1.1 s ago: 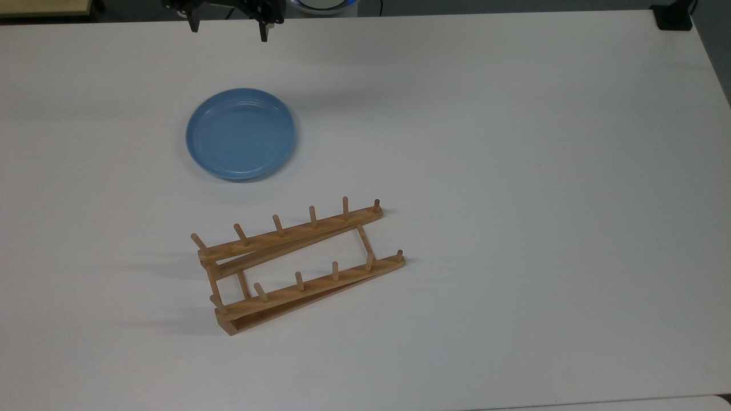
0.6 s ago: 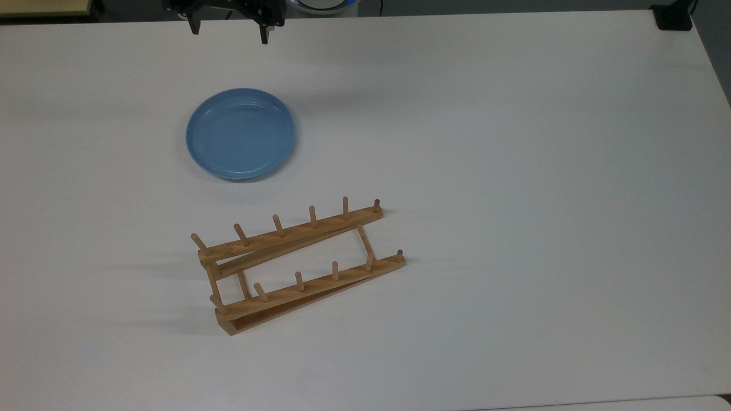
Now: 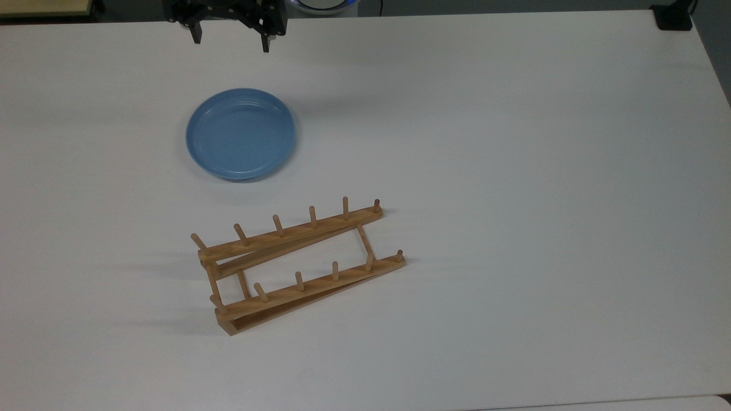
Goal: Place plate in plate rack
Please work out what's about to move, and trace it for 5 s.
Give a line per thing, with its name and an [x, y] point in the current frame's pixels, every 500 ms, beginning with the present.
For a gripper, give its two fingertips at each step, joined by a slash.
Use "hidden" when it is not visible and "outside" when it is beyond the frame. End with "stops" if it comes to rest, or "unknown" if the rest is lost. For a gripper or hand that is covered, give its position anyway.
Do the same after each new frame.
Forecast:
blue plate: [240, 135] [240, 135] [240, 135] [240, 135] [240, 135] [241, 140] [243, 145] [233, 141] [209, 136] [194, 146] [180, 182]
gripper: [202, 39]/[265, 47] [202, 71]/[260, 69] [165, 107]/[216, 101] [155, 129]/[198, 122] [172, 142]/[200, 136] [187, 149]/[198, 146] [193, 150]/[195, 150] [181, 149]/[184, 148] [139, 122]/[142, 122] [117, 116]/[121, 116] [122, 128]/[126, 130]

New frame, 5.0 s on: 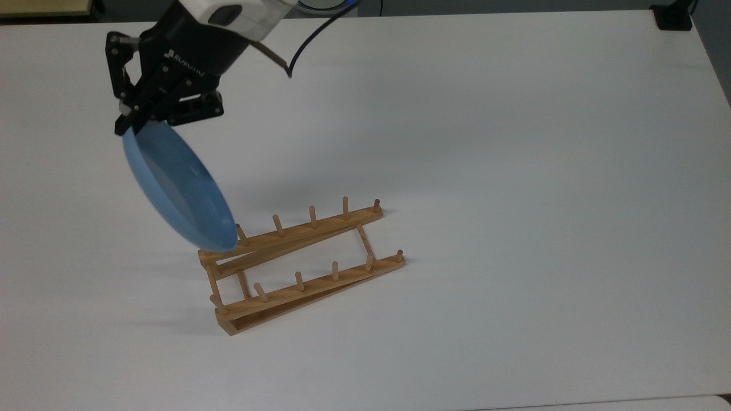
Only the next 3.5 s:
blue plate: [179, 185] [182, 224] [202, 249] [213, 257] [218, 261] stops
gripper: [120, 131]/[124, 133] [124, 174]/[127, 176] [156, 201]/[159, 203] [180, 222]/[184, 224] [170, 217]/[216, 241] [211, 208]/[274, 238] [272, 131]/[335, 148] [266, 76]/[324, 86]

